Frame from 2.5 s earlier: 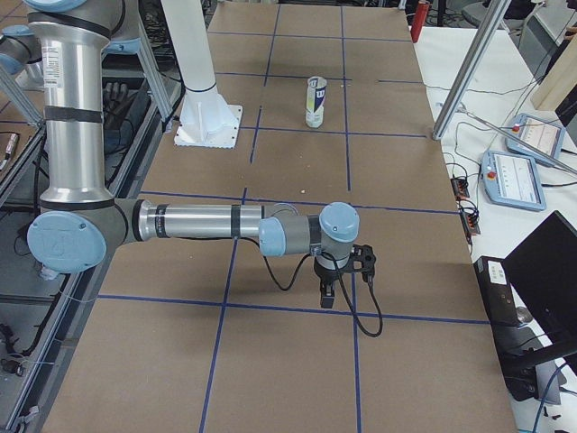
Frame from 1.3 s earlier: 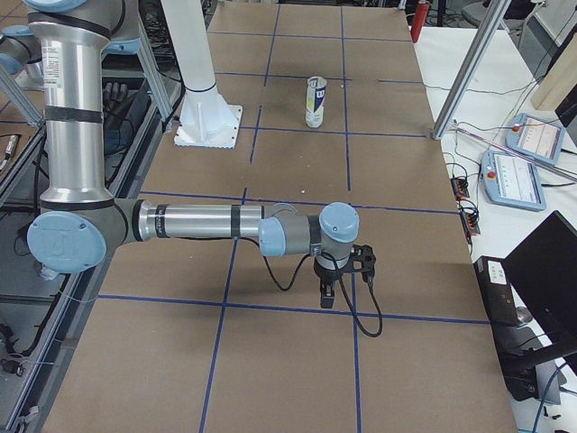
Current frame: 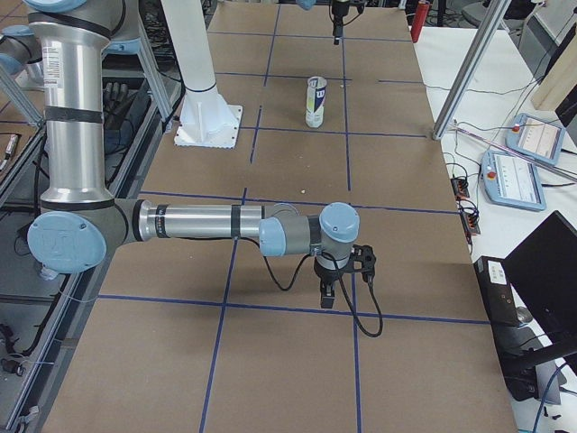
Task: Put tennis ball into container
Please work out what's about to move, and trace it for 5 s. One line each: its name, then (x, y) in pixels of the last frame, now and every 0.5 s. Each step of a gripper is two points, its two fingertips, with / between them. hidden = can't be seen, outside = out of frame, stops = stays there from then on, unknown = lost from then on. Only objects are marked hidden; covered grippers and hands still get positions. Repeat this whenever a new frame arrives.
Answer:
yellow tennis ball: hidden hidden hidden hidden hidden hidden hidden hidden (325, 55) (324, 62) (322, 70)
right gripper: (336, 44)/(337, 41) (325, 75)/(323, 70) (326, 82)/(323, 77) (327, 85)/(323, 81) (324, 88)/(320, 84) (321, 90)/(317, 86) (323, 78)/(320, 75) (326, 66)/(322, 62) (328, 57)/(323, 53) (327, 64)/(322, 60) (326, 71)/(321, 67)

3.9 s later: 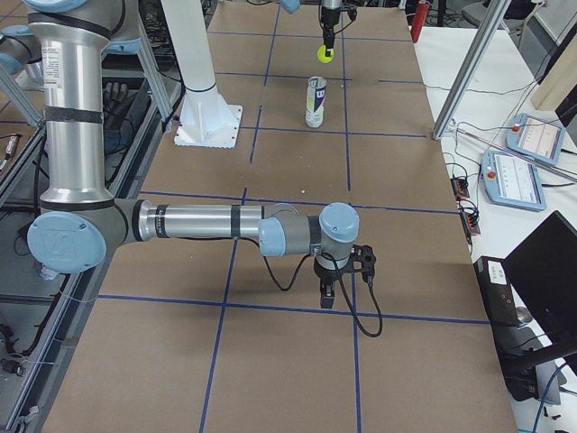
yellow tennis ball: (325, 54) (324, 61) (323, 68) (320, 72) (316, 72) (316, 82) (316, 88) stops
right gripper: (328, 56)/(324, 51) (327, 63)/(322, 59) (326, 70)/(321, 66) (324, 74)/(319, 69) (320, 73)/(316, 68) (319, 72)/(316, 67) (327, 59)/(322, 54) (344, 32)/(337, 27) (344, 16)/(340, 11) (335, 8)/(334, 5) outside

